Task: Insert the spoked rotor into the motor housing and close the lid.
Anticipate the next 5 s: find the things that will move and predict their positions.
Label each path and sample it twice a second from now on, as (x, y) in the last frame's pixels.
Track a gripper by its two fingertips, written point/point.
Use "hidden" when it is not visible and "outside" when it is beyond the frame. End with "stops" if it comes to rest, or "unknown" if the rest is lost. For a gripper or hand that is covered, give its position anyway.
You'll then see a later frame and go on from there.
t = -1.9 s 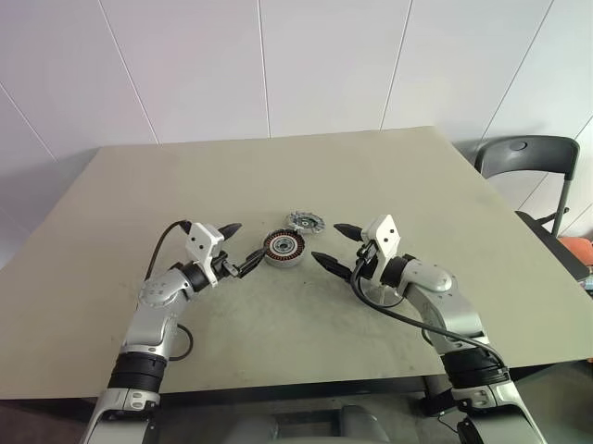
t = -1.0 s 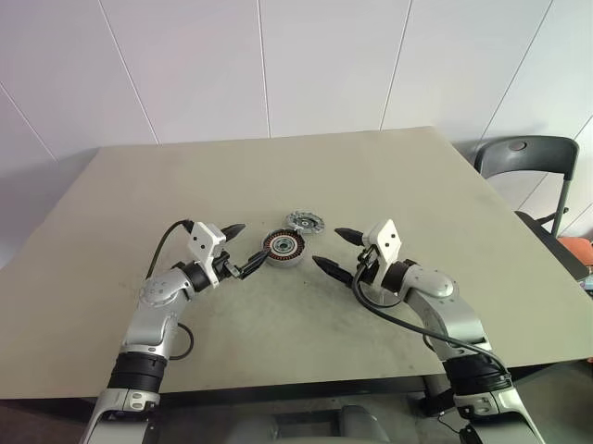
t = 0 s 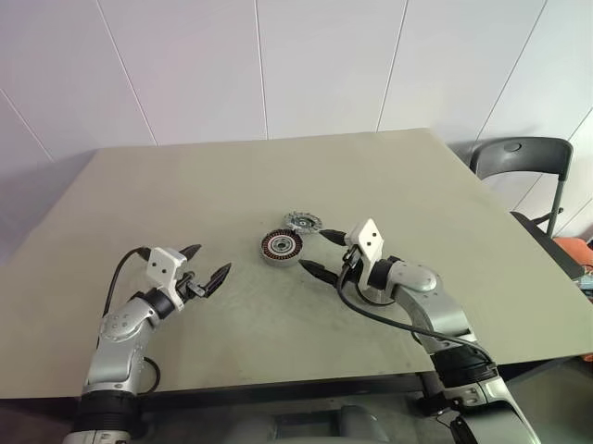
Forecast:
motor housing with copper coils: (282, 248) (279, 247) (277, 246) (278, 245) (282, 251) (277, 276) (274, 289) stops
round gray lid: (303, 222) (300, 221) (299, 221) (303, 222) (314, 234) (310, 253) (307, 263) stops
left gripper: (201, 245)/(231, 263) (212, 236)/(242, 257) (217, 234)/(246, 255) (219, 233)/(248, 254) (219, 233)/(248, 254) (216, 234)/(246, 255) (207, 240)/(237, 259) (185, 260)/(217, 272) (174, 262)/(207, 269) (172, 263)/(205, 270) (186, 268)/(196, 271)
right gripper: (319, 231)/(298, 261) (299, 245)/(284, 279) (291, 241)/(281, 272) (290, 234)/(280, 265) (291, 244)/(279, 273) (280, 282)/(277, 304) (271, 280)/(272, 305) (288, 256)/(284, 274) (291, 257)/(287, 275) stops

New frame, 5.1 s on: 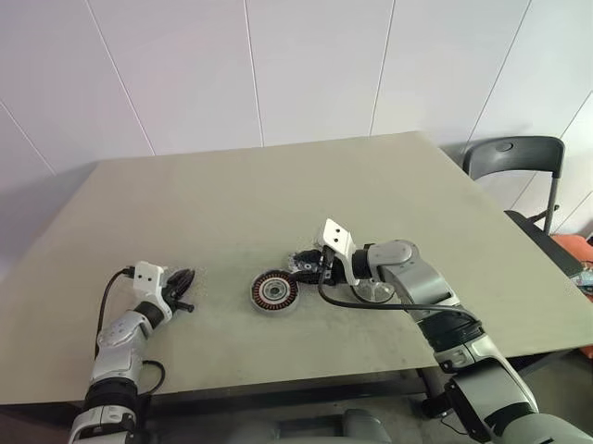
motor housing with copper coils: (274, 291) (273, 293) (272, 293) (272, 292) (271, 292) (271, 292) (271, 292) (271, 292) (262, 292) stops
round gray lid: (307, 265) (306, 266) (304, 265) (303, 265) (303, 265) (303, 265) (303, 265) (304, 265) (293, 265) (296, 265) (298, 265)
spoked rotor: (372, 284) (372, 286) (371, 285) (371, 285) (371, 285) (371, 285) (371, 285) (371, 284) (357, 281) (362, 282) (365, 283)
small metal ring: (186, 278) (185, 280) (183, 281) (181, 280) (181, 280) (181, 280) (181, 280) (183, 280) (179, 283) (202, 270) (245, 258)
left gripper: (189, 269)/(194, 271) (188, 269)/(196, 272) (180, 264)/(199, 270) (177, 258)/(199, 264) (171, 261)/(195, 265) (165, 272)/(193, 273) (166, 274)/(193, 276) (170, 274)/(195, 277) (175, 278)/(186, 281) (199, 266)/(207, 269) (243, 253)/(250, 259)

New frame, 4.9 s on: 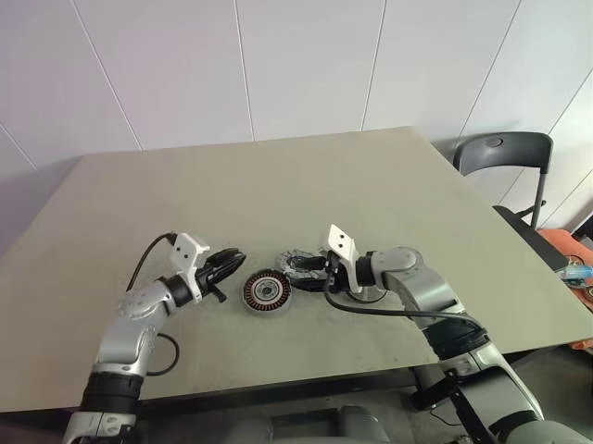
small metal ring: (241, 254) (263, 273) (267, 277) (267, 282) (267, 285) stops
left gripper: (238, 250)/(246, 255) (264, 267)/(267, 276) (267, 271)/(270, 280) (267, 276)/(271, 287) (265, 269)/(272, 282) (263, 257)/(273, 274) (263, 254)/(271, 267) (264, 263)/(268, 271) (263, 271)/(265, 275) (266, 270)/(268, 273) (269, 265)/(271, 268)
right gripper: (298, 264)/(294, 283) (308, 268)/(304, 288) (309, 269)/(304, 288) (309, 269)/(304, 288) (307, 269)/(302, 287) (305, 268)/(299, 287) stops

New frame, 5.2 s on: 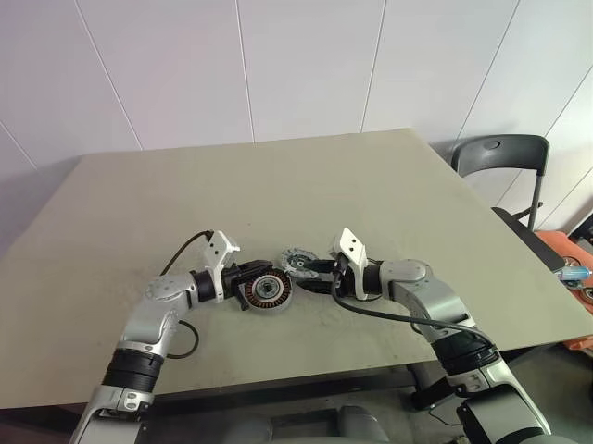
left gripper: (271, 262)/(273, 265) (270, 277)/(272, 282) (271, 279)/(273, 283) (268, 259)/(270, 263) (262, 247)/(264, 250) (260, 252)/(262, 256) (258, 257)/(261, 261) (255, 261)/(258, 265) stops
right gripper: (303, 265)/(296, 283) (304, 265)/(297, 282) (304, 265)/(297, 282) (304, 263)/(296, 279) (316, 258)/(309, 272) (349, 257)/(338, 270) (397, 266)/(377, 277) (368, 276)/(361, 279) (381, 263)/(372, 288) (384, 256)/(375, 296) (371, 259)/(367, 284)

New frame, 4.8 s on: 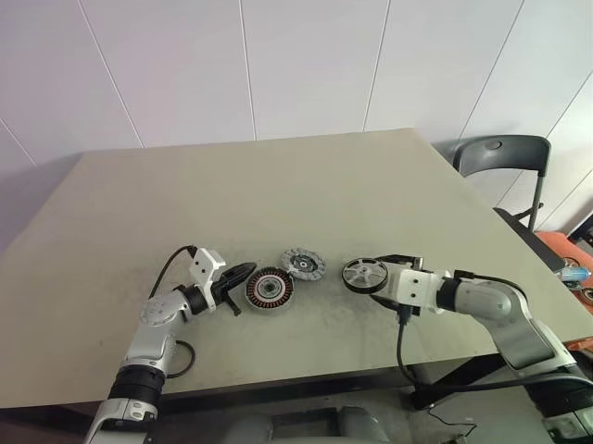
motor housing with copper coils: (270, 290) (270, 290) (267, 293) (264, 295) (258, 300) (255, 301) (254, 301) (254, 301) (254, 301) (263, 303) (270, 309)
round gray lid: (303, 264) (303, 264) (302, 267) (301, 270) (294, 273) (291, 273) (290, 273) (290, 273) (289, 273) (294, 274) (297, 275)
spoked rotor: (364, 276) (367, 262) (324, 267) (281, 272) (262, 281) (252, 284) (252, 282) (254, 283) (252, 290) (258, 294) (267, 300)
small metal ring: (270, 288) (270, 288) (267, 290) (264, 292) (258, 297) (255, 298) (254, 298) (254, 298) hidden hidden hidden
left gripper: (255, 263)/(257, 265) (255, 261)/(257, 265) (247, 258)/(249, 261) (240, 254)/(242, 257) (243, 248)/(245, 252) (243, 248)/(245, 251) (235, 249)/(237, 252) (229, 255)/(231, 258) (229, 255)/(231, 258) (230, 261)/(232, 264) (234, 272)/(235, 275)
right gripper: (374, 259)/(369, 295) (367, 259)/(365, 268) (327, 262)/(324, 274) (287, 265)/(284, 279) (271, 277)/(265, 289) (263, 282)/(255, 293) (263, 280)/(256, 291) (264, 280)/(257, 291) (261, 275)/(260, 298) (272, 269)/(274, 300) (284, 277)/(288, 307)

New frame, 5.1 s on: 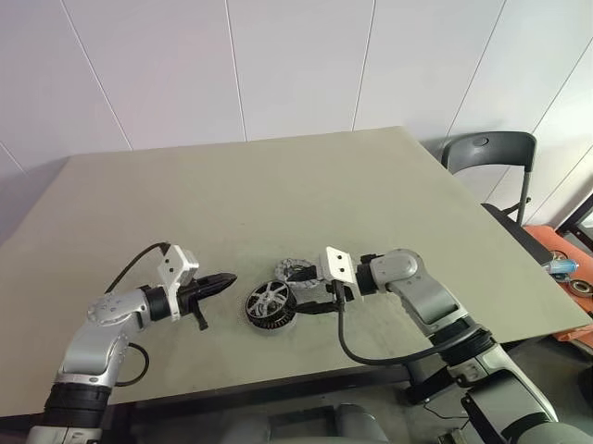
motor housing with copper coils: (271, 310) (271, 311) (270, 311) (271, 311) (272, 310) (272, 310) (275, 308) (271, 312) (271, 304) (272, 296) (286, 280)
round gray lid: (297, 275) (298, 276) (298, 276) (298, 276) (299, 275) (299, 275) (300, 275) (296, 276) (302, 272) (307, 268) (317, 256)
spoked rotor: (269, 302) (271, 309) (270, 309) (271, 309) (272, 308) (272, 308) (276, 307) (271, 310) (272, 302) (273, 294) (286, 278)
left gripper: (235, 275)/(236, 277) (240, 284)/(241, 288) (232, 293)/(233, 296) (226, 298)/(227, 301) (228, 300)/(229, 303) (229, 302)/(230, 305) (233, 298)/(235, 302) (237, 295)/(238, 298) (239, 290)/(240, 294) (241, 286)/(243, 290) (235, 289)/(237, 291)
right gripper: (286, 279)/(290, 309) (288, 281)/(292, 311) (270, 290)/(273, 306) (262, 296)/(264, 304) (266, 283)/(270, 307) (281, 282)/(290, 324) (291, 277)/(298, 311) (283, 290)/(296, 332) (284, 287)/(290, 325) (285, 285)/(284, 318) (296, 269)/(294, 301)

